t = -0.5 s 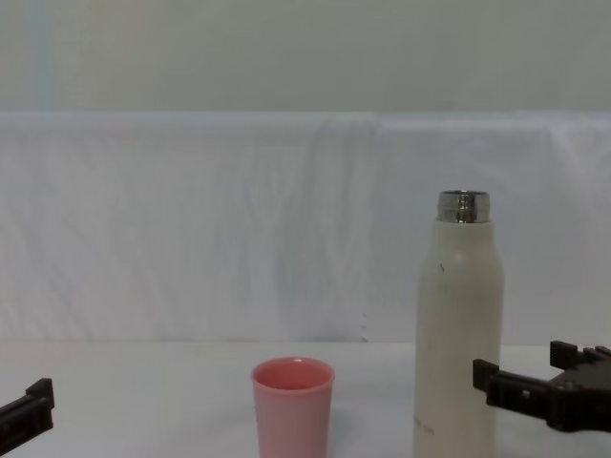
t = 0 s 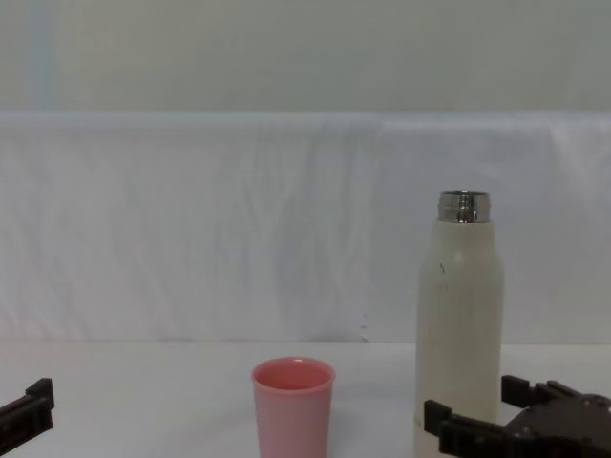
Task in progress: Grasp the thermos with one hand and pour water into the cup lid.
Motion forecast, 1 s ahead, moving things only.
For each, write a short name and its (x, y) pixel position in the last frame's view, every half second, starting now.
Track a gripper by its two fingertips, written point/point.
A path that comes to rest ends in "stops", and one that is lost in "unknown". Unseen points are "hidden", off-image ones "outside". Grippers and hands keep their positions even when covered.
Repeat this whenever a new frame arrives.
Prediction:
robot's right gripper: (424, 403)/(498, 384) (414, 411)/(487, 393) (415, 411)/(489, 392)

